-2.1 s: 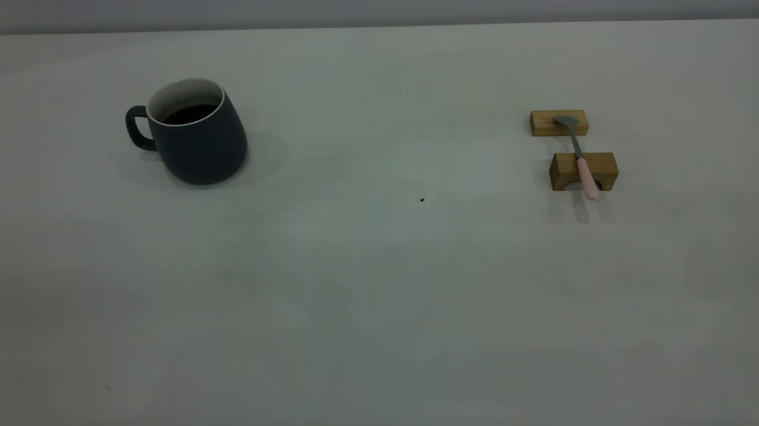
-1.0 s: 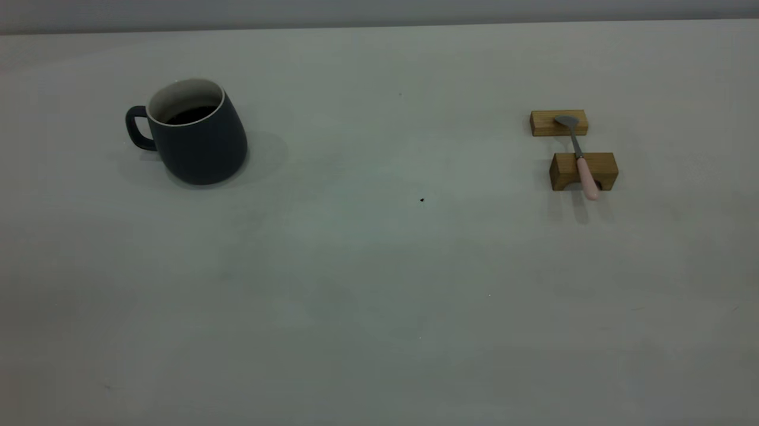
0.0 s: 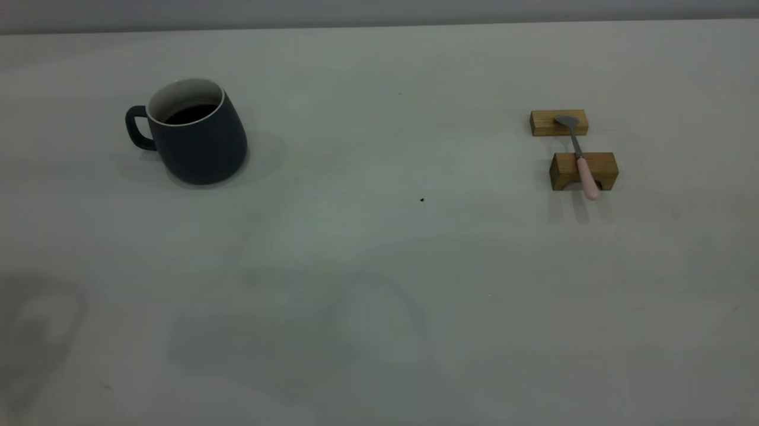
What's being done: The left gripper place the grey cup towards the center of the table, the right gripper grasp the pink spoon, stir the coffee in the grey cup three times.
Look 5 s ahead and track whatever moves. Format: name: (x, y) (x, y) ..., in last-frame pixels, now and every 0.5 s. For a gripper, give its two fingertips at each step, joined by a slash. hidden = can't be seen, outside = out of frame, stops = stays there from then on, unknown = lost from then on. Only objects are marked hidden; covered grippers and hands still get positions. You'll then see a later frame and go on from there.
dark grey cup of coffee: (192, 131) (192, 131) (221, 132) (294, 133) (351, 135) (372, 137) stops
robot's left gripper: outside outside/(27, 83) (130, 88)/(130, 117) (221, 113)/(216, 142) (331, 111)/(329, 144) outside outside outside outside outside outside

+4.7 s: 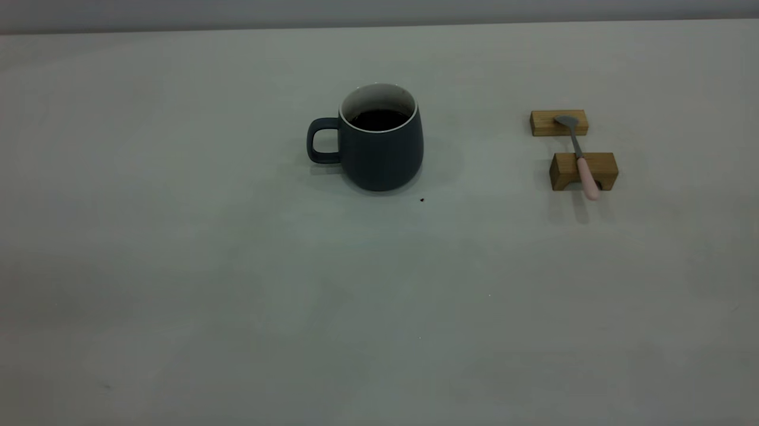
pink-handled spoon: (580, 157) (580, 157) (580, 157) (580, 157) (580, 157) (580, 157) (580, 157) (583, 155) (586, 153) (507, 98) (401, 26)
robot's right gripper: outside outside outside outside (700, 73)/(756, 83) (587, 144)/(637, 151) (567, 162)/(617, 169) (564, 193)/(612, 199) (583, 198)/(593, 199) (487, 110)/(497, 117) outside/(340, 0)

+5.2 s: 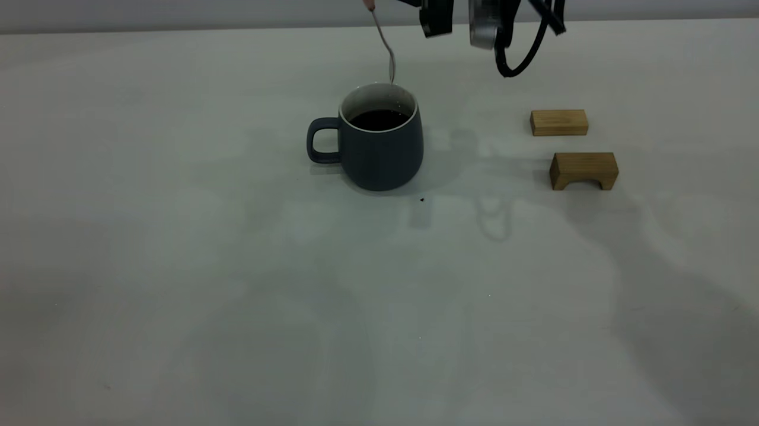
pink-handled spoon: (376, 21) (376, 70) (379, 100) (379, 104) (371, 121) (381, 109) (370, 119) (379, 103) (377, 118) (374, 138) (374, 138)
robot's right gripper: outside (345, 26)/(343, 35) (334, 65)/(332, 73) (348, 57)/(347, 66) (328, 81)/(328, 91) (369, 65)/(368, 74) (324, 81)/(323, 90) (352, 55)/(351, 64) (344, 40)/(346, 78) (411, 57)/(458, 92) outside

